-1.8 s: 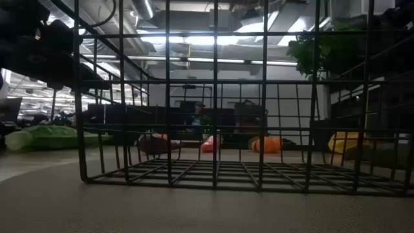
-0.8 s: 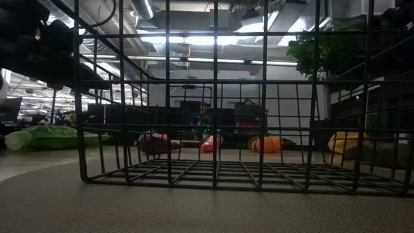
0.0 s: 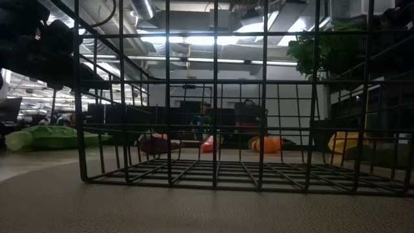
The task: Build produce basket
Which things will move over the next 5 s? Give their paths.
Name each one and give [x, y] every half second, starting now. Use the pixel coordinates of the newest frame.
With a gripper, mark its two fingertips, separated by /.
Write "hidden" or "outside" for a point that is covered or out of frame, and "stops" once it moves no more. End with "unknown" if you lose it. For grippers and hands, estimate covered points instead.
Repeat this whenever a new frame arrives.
black wire basket: [245, 97] [245, 97] [245, 97] [245, 97] [245, 97] [245, 97] [245, 97] [245, 97] [243, 97] [238, 97] [233, 97]
robot's left gripper: [111, 86]/[107, 84] [111, 86]/[107, 84] [111, 85]/[107, 84] [111, 85]/[107, 84] [112, 84]/[108, 82] [115, 76]/[111, 74] [115, 76]/[112, 73] [114, 70]/[111, 65] [116, 71]/[113, 67] stops
robot's right gripper: [322, 61]/[311, 72] [322, 61]/[311, 72] [322, 61]/[311, 72] [322, 61]/[311, 72] [321, 61]/[310, 72] [320, 60]/[310, 74] [320, 55]/[311, 73] [337, 30]/[323, 52] [323, 75]/[330, 84] [340, 135]/[354, 138] [345, 159]/[361, 157]

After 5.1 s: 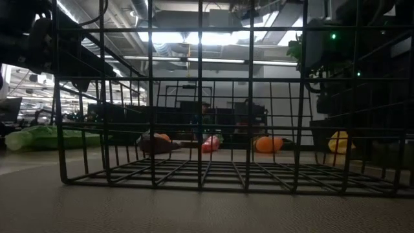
dark green pepper: [391, 155] [378, 123] [327, 44] [296, 6] [270, 111] [260, 153] stops
tangerine cluster with leaves: [267, 144] [267, 144] [267, 144] [267, 144] hidden hidden hidden hidden hidden [247, 116] [237, 34]
robot's right gripper: [348, 163]/[364, 160] [349, 136]/[350, 136] [275, 53]/[275, 54] [274, 2]/[267, 13] [258, 8]/[250, 26] [243, 59]/[248, 62] [250, 104]/[258, 105] [249, 138]/[258, 136] [251, 139]/[256, 138] [239, 120]/[240, 120] [229, 36]/[229, 36]

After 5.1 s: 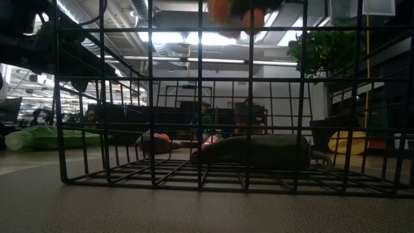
dark green pepper: [260, 153] [260, 153] [260, 153] [260, 153] [256, 153] [251, 153] stops
tangerine cluster with leaves: [235, 13] hidden [219, 1] [220, 9] [203, 135] [188, 145] stops
robot's right gripper: [231, 16]/[231, 16] outside outside [219, 7]/[217, 11] [227, 7]/[219, 22] [248, 28]/[243, 43] [286, 61]/[290, 62] [323, 97]/[330, 93] [323, 119]/[331, 115] [327, 126]/[336, 122] [328, 128]/[337, 124]

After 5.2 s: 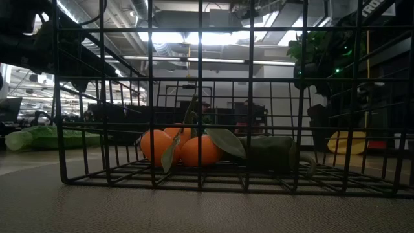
yellow starfruit: [347, 142] [307, 143] [298, 142] [298, 142] [301, 141] [307, 143] [309, 143] [310, 144] [278, 96] [238, 37] [238, 17]
robot's right gripper: [328, 132]/[337, 129] [282, 120]/[289, 121] [274, 107]/[279, 110] [273, 123]/[280, 123] [282, 131]/[290, 130] [283, 127]/[291, 126] [287, 131]/[296, 131] [295, 140]/[303, 138] [284, 129]/[285, 129] [238, 60]/[238, 60] [254, 25]/[254, 25]

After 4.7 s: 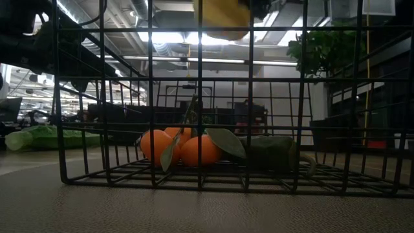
yellow starfruit: [223, 13] [248, 20] [273, 27] [294, 120] [296, 137] stops
robot's right gripper: [231, 18]/[231, 18] [267, 31]/[267, 32] [280, 26]/[278, 31] [284, 27]/[281, 38] [341, 33]/[339, 41] outside outside outside outside outside [373, 21]/[373, 21]

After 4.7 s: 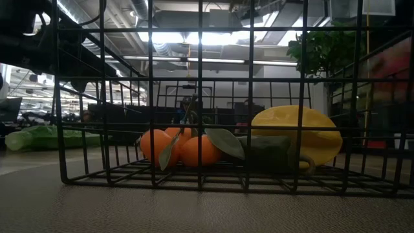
tangerine cluster with leaves: [188, 145] [188, 145] [188, 145] [186, 145] [179, 146] [171, 146] stops
yellow starfruit: [296, 137] [296, 137] [296, 137] [296, 136] [295, 135] [312, 137] stops
pink dragon fruit: [392, 74] hidden hidden hidden [217, 108] [221, 122] stops
robot's left gripper: [118, 75]/[117, 72] [118, 75]/[117, 72] [118, 75]/[117, 72] [118, 75]/[117, 72] [118, 75]/[117, 72] [118, 75]/[117, 72] [118, 75]/[117, 72] [118, 75]/[117, 72] [118, 75]/[117, 72] [120, 45]/[120, 39] [143, 58]/[147, 54]
robot's right gripper: [406, 47]/[406, 47] [352, 8]/[352, 8] outside outside outside outside [227, 24]/[231, 25] [217, 70]/[221, 72] [224, 79]/[225, 82] [266, 40]/[266, 44] [284, 48]/[283, 55]

